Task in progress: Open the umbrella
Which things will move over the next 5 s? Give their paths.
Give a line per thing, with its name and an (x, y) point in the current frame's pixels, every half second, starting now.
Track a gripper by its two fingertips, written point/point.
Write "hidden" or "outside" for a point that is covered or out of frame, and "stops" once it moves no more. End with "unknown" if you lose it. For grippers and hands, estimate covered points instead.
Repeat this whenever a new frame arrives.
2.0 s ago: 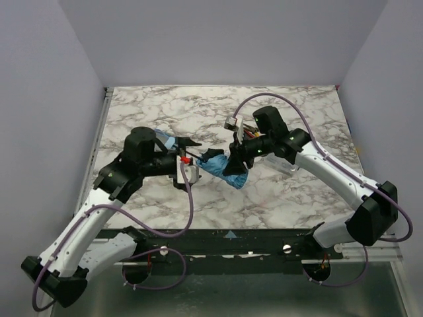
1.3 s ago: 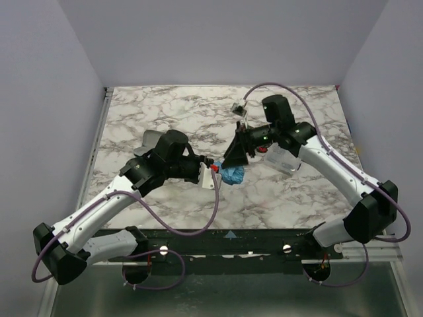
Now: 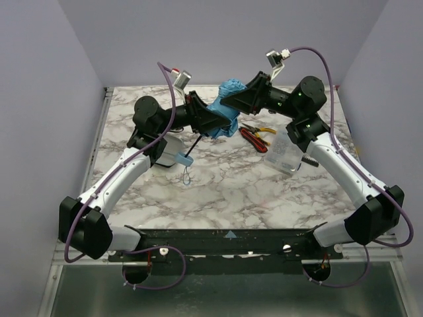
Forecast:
blue and black folding umbrella: (219, 114) (228, 106) (238, 103) (243, 103) (249, 98) (256, 92) (266, 86) (275, 86) (267, 96) (260, 106) (256, 109)
robot's left gripper: (230, 118)/(231, 120) (202, 119)/(210, 131) (210, 126)/(219, 141) (218, 126)/(223, 135) (213, 138)/(217, 145) (207, 147)/(210, 153) (198, 158)/(201, 164) (200, 151)/(204, 160) (198, 143)/(208, 161) (227, 109)/(238, 131) (255, 97)/(265, 126)
robot's right gripper: (222, 98)/(223, 96) (237, 85)/(239, 84) (240, 91)/(243, 89) (243, 89)/(246, 88) (255, 79)/(259, 80) (264, 73)/(268, 74) (281, 61)/(285, 63) (292, 62)/(294, 65) (295, 67)/(297, 70) (276, 87)/(277, 89) (269, 85)/(270, 89)

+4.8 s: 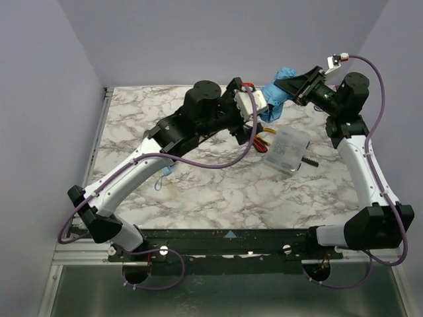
blue and black folding umbrella: (260, 107) (248, 113) (236, 118) (230, 135) (229, 142) (229, 146) (228, 146) (226, 141) (226, 132) (226, 137) (226, 141)
robot's left gripper: (249, 98)/(262, 126) (252, 95)/(258, 117) (245, 110)/(246, 113) (234, 135)/(235, 138) (236, 141)/(237, 145) (235, 144)/(236, 147) (234, 146)/(235, 149) (234, 139)/(235, 141) (230, 131)/(232, 133) (231, 139)/(232, 142) (232, 141)/(233, 144)
robot's right gripper: (275, 82)/(276, 85) (267, 88)/(268, 93) (263, 93)/(268, 105) (277, 98)/(283, 85) (250, 139)/(251, 122) (248, 143)/(248, 136) (249, 142)/(249, 141) (251, 146)/(251, 145) (249, 150)/(249, 147) (246, 140)/(248, 127) (248, 140)/(248, 140)

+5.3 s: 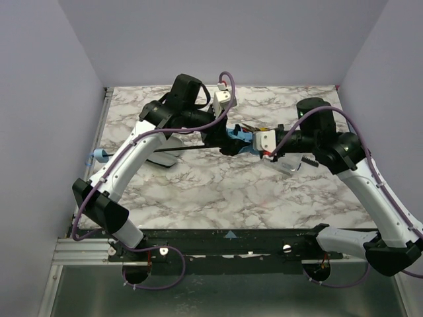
blue and black folding umbrella: (226, 144) (225, 141) (223, 137) (217, 141) (213, 144) (215, 145) (215, 145) (215, 145) (217, 139) (231, 114) (230, 110)
robot's left gripper: (232, 141)/(233, 144) (231, 138)/(232, 141) (228, 134)/(229, 136) (223, 139)/(222, 143) (221, 144)/(221, 148) (223, 131)/(222, 147) (241, 140)/(240, 150) (236, 147)/(236, 148) (232, 152)/(232, 152) (223, 155)/(221, 166) (196, 106)/(210, 120)
robot's right gripper: (249, 142)/(249, 142) (252, 159)/(252, 158) (249, 172)/(249, 147) (244, 163)/(251, 135) (244, 155)/(245, 153) (239, 159)/(240, 155) (239, 157)/(240, 154) (241, 158)/(242, 154) (239, 157)/(241, 154) (244, 139)/(246, 136) (246, 126)/(248, 124)

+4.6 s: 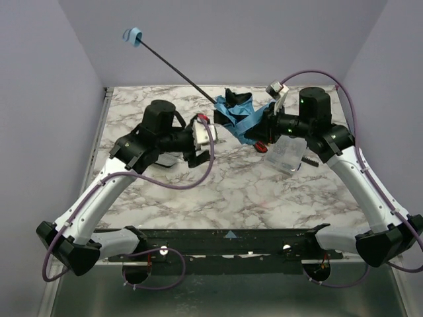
blue and black folding umbrella: (231, 112) (230, 110) (228, 108) (224, 107) (208, 114) (211, 129) (224, 141) (223, 142) (222, 142) (225, 148) (228, 156)
robot's left gripper: (214, 137)/(217, 158) (193, 96)/(207, 103) (203, 87)/(209, 86) (209, 81)/(210, 81) (198, 82)/(199, 83) (221, 113)/(222, 115) (222, 109)/(222, 110) (218, 105)/(219, 106) (213, 100)/(214, 102) (217, 105)/(217, 106) (221, 107)/(221, 108)
robot's right gripper: (246, 133)/(248, 131) (245, 127)/(247, 125) (241, 129)/(242, 127) (238, 136)/(245, 125) (244, 143)/(257, 130) (250, 132)/(261, 123) (235, 124)/(239, 116) (228, 151)/(230, 132) (236, 165)/(238, 141) (225, 122)/(231, 105) (211, 123)/(212, 118)

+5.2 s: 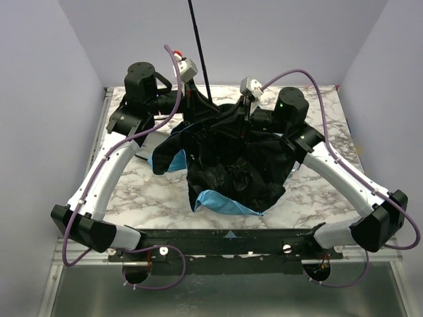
blue and black folding umbrella: (227, 157) (225, 166) (225, 171) (228, 171) (232, 172) (235, 174) (233, 173) (229, 170) (226, 167) (224, 164) (218, 165)
robot's left gripper: (220, 110)/(221, 111) (220, 108)/(222, 111) (219, 92)/(220, 93) (219, 89)/(220, 93) (180, 112)/(191, 125) (200, 124)/(205, 129) (214, 128)/(223, 137) (182, 127)/(197, 131) (177, 103)/(194, 116) (204, 133)/(209, 140) (177, 135)/(185, 146)
robot's right gripper: (211, 127)/(212, 123) (214, 134)/(215, 130) (213, 146)/(215, 138) (207, 129)/(207, 128) (211, 124)/(212, 123) (216, 125)/(217, 124) (214, 125)/(214, 123) (214, 120)/(215, 118) (213, 116)/(213, 115) (212, 114)/(213, 113) (216, 107)/(217, 106)

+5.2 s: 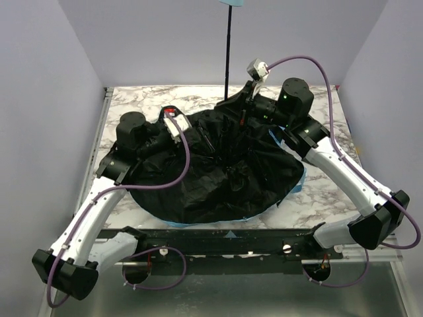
robot's left gripper: (190, 126)/(199, 141) (232, 152)/(232, 166) (211, 158)/(213, 169) (200, 125)/(211, 141) (197, 137)/(204, 143) (195, 147)/(203, 149) (181, 151)/(189, 152) (189, 144)/(196, 146) (201, 181)/(206, 181) (192, 187)/(200, 185) (192, 143)/(198, 143)
robot's right gripper: (216, 105)/(216, 104) (219, 93)/(220, 92) (220, 118)/(221, 117) (216, 136)/(225, 121) (233, 145)/(236, 142) (232, 158)/(236, 154) (249, 168)/(256, 161) (237, 147)/(242, 139) (221, 181)/(222, 175) (235, 195)/(237, 183) (229, 145)/(233, 140)

